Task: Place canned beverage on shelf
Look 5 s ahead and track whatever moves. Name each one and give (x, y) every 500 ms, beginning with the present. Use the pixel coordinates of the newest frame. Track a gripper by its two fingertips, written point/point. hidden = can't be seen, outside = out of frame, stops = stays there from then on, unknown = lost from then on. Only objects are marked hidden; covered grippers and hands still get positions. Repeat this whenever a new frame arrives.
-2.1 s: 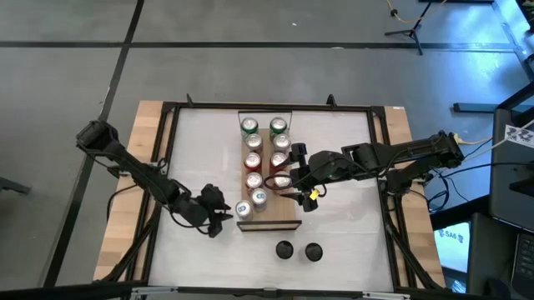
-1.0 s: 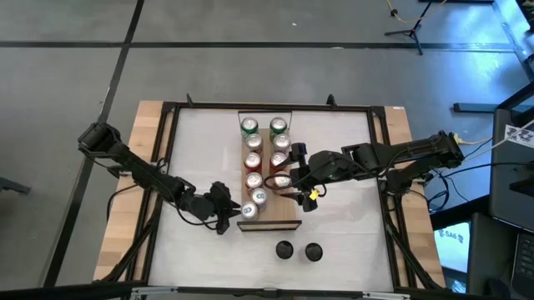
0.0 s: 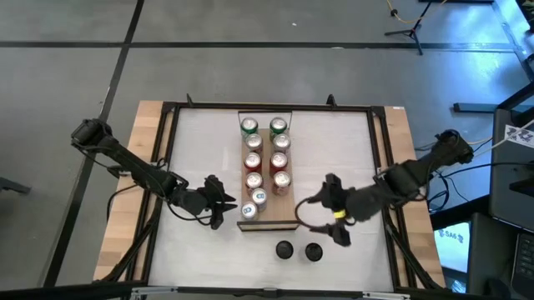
silver can with black lid: (314, 252) (314, 252) (314, 252) (314, 252) (314, 252) (314, 252) (315, 253) (313, 244) (307, 221) (301, 198) (285, 197)
robot's right gripper: (310, 230)/(308, 203) (315, 256)/(317, 230) (308, 268)/(311, 242) (305, 265)/(309, 240) (306, 264)/(310, 238) (305, 265)/(308, 241) (306, 263)/(308, 246) (315, 257)/(317, 240) (320, 219)/(320, 203) (296, 205)/(294, 188) (282, 210)/(278, 194)

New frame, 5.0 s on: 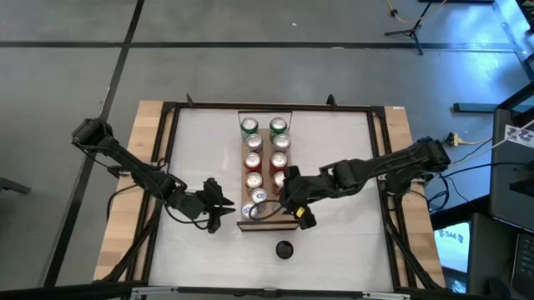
robot's right gripper: (282, 210)/(278, 194) (279, 206)/(275, 191) (276, 208)/(272, 193) (275, 208)/(271, 193) (275, 209)/(270, 193) (275, 210)/(270, 192) (274, 209)/(269, 191) (274, 204)/(269, 184) (283, 206)/(277, 185) (292, 247)/(283, 225) (285, 268)/(276, 246)

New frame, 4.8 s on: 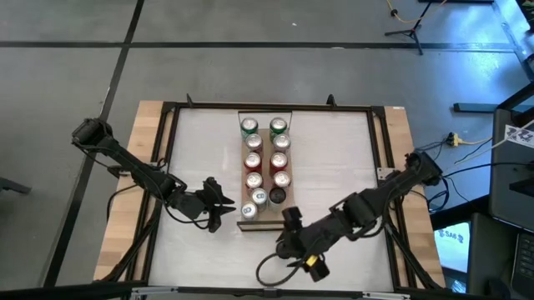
silver can with black lid: (285, 249) (285, 249) (285, 249) (285, 249) (285, 249) (283, 249) (283, 249) (286, 248) (305, 245) (322, 227) (311, 206)
robot's right gripper: (287, 264)/(277, 242) (286, 266)/(278, 245) (290, 262)/(277, 244) (291, 258)/(276, 243) (293, 258)/(278, 243) (291, 258)/(276, 244) (290, 256)/(279, 243) (291, 258)/(283, 243) (309, 258)/(300, 241) (329, 234)/(322, 216) (318, 212)/(314, 195)

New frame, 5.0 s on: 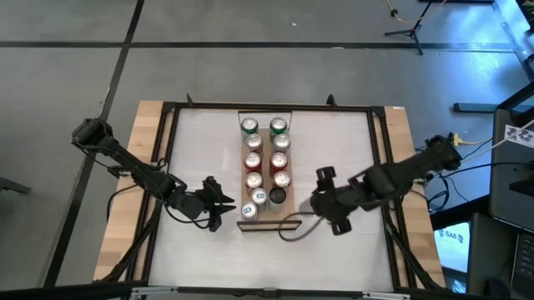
silver can with black lid: (311, 206) (304, 207) (296, 207) (292, 208) stops
robot's left gripper: (235, 202)/(236, 207) (235, 202)/(236, 207) (235, 202)/(236, 207) (235, 202)/(236, 207) (235, 202)/(236, 207) (235, 202)/(236, 207) (235, 202)/(236, 207) (234, 202)/(235, 207) (219, 173)/(219, 179) (203, 144)/(204, 150) (204, 147)/(205, 153)
robot's right gripper: (318, 212)/(314, 195) (300, 213)/(295, 196) (295, 218)/(290, 202) (293, 219)/(288, 203) (294, 220)/(288, 201) (294, 221)/(287, 199) (295, 221)/(287, 198) (302, 219)/(294, 195) (316, 209)/(308, 184) (352, 173)/(350, 145) (360, 172)/(358, 147)

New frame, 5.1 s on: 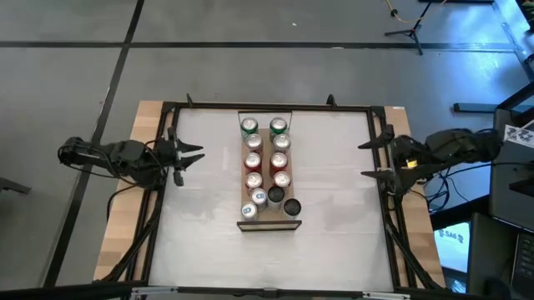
robot's right gripper: (359, 174)/(357, 149) (358, 179)/(355, 156) (356, 181)/(353, 158) (346, 181)/(345, 159) (338, 180)/(338, 159) (335, 177)/(337, 156) (335, 177)/(336, 157) (335, 175)/(336, 158) (335, 169)/(336, 164) stops

